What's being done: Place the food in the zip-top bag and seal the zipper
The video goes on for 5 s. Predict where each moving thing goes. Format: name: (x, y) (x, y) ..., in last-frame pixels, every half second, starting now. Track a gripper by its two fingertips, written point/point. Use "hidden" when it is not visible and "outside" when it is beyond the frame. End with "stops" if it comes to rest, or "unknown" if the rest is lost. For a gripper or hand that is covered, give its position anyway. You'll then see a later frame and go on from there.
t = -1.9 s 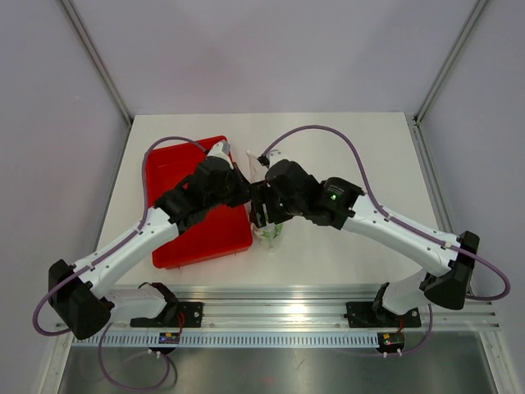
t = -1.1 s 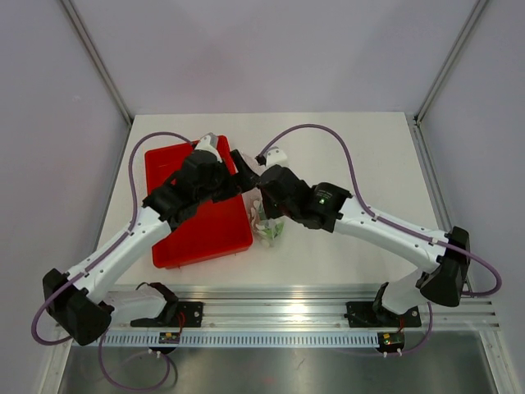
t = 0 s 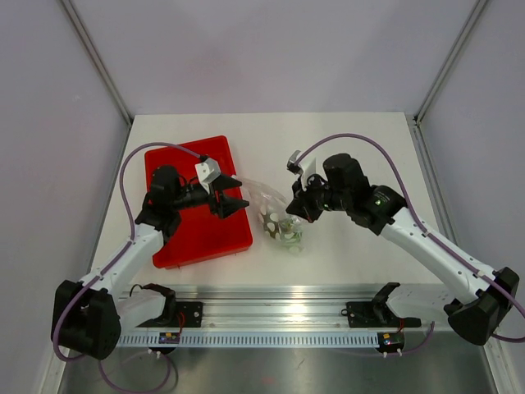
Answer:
clear polka-dot zip-top bag: (276, 215) (281, 217) (284, 219) (286, 222) (287, 222) (288, 222) (287, 221) (280, 218) (274, 220) stops
green toy watermelon: (290, 233) (295, 234) (299, 237) (301, 240) (301, 240) (302, 240) (301, 240) (288, 229) (280, 227) stops
dark green toy vegetable: (273, 225) (277, 227) (281, 231) (283, 235) (283, 235) (284, 235) (284, 235) (272, 227) (265, 225) stops
robot's left gripper: (242, 184)/(249, 201) (237, 187)/(243, 204) (245, 186)/(249, 203) (251, 186)/(253, 200) (253, 185)/(254, 195) (253, 186)/(255, 195) (255, 188)/(255, 190) (253, 188)/(253, 188) (250, 187)/(250, 187) (250, 190)/(250, 190) (251, 192)/(251, 192)
robot's right gripper: (288, 209)/(288, 209) (297, 213)/(297, 213) (301, 217)/(301, 217) (303, 220)/(303, 220) (304, 220)/(304, 220) (304, 219)/(304, 219) (305, 218)/(305, 218) (302, 215)/(307, 207) (260, 190)/(265, 181) (249, 191)/(253, 183) (244, 187)/(246, 184)

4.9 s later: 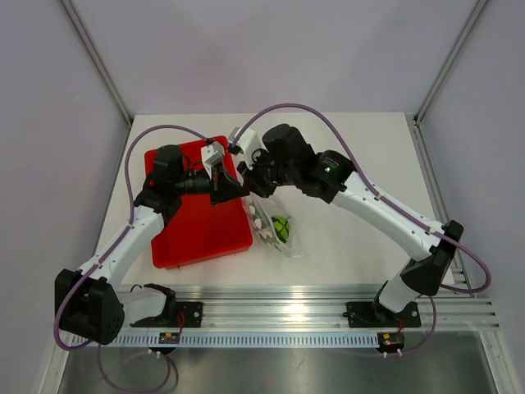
clear polka-dot zip-top bag: (272, 222) (272, 222) (273, 222) (274, 223) (274, 224) (274, 224) (275, 224) (275, 222) (273, 219) (271, 212) (267, 197)
green toy watermelon: (279, 228) (279, 228) (280, 228) (280, 229) (281, 229) (280, 229) (281, 229) (277, 225) (275, 226) (275, 223) (275, 213)
dark green toy vegetable: (264, 226) (264, 226) (264, 226) (265, 226) (265, 227) (265, 227) (265, 227) (263, 223) (263, 219) (262, 215) (260, 204)
robot's left gripper: (251, 191)/(251, 191) (251, 192)/(251, 192) (251, 193)/(251, 193) (251, 193)/(251, 193) (251, 193)/(251, 193) (251, 194)/(251, 194) (251, 192)/(251, 192) (252, 186)/(252, 186) (251, 181)/(251, 181) (249, 175)/(249, 175) (239, 160)/(239, 160)
robot's right gripper: (244, 187)/(246, 183) (243, 188)/(245, 185) (242, 189)/(246, 183) (239, 182)/(243, 174) (240, 188)/(244, 182) (243, 187)/(243, 185) (246, 185)/(247, 184) (254, 188)/(256, 187) (269, 198)/(271, 197) (289, 208)/(291, 208) (307, 221)/(309, 221)

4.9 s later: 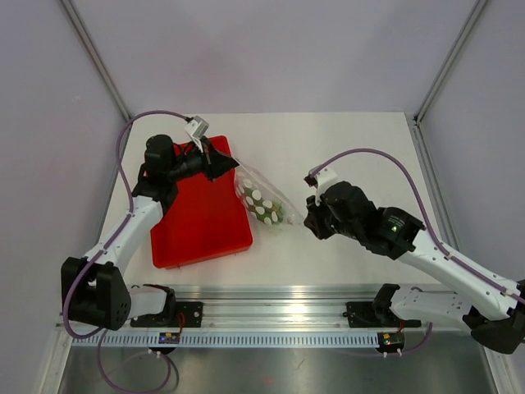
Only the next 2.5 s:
clear polka-dot zip-top bag: (265, 198) (278, 187) (305, 170) (301, 181) (288, 199) (288, 199)
green toy watermelon: (273, 214) (284, 208) (313, 192) (324, 188) (316, 195) (316, 195)
dark green toy vegetable: (258, 205) (271, 198) (300, 181) (308, 180) (296, 186) (296, 186)
robot's left gripper: (239, 161)/(239, 161) (245, 154)/(245, 154) (285, 113)/(285, 113) (262, 123)/(275, 126) (222, 140)/(246, 151) (195, 174)/(222, 180)
robot's right gripper: (306, 221)/(308, 221) (316, 212)/(318, 211) (359, 169)/(361, 169) (332, 190)/(356, 183) (344, 182)/(376, 187) (353, 191)/(382, 202)

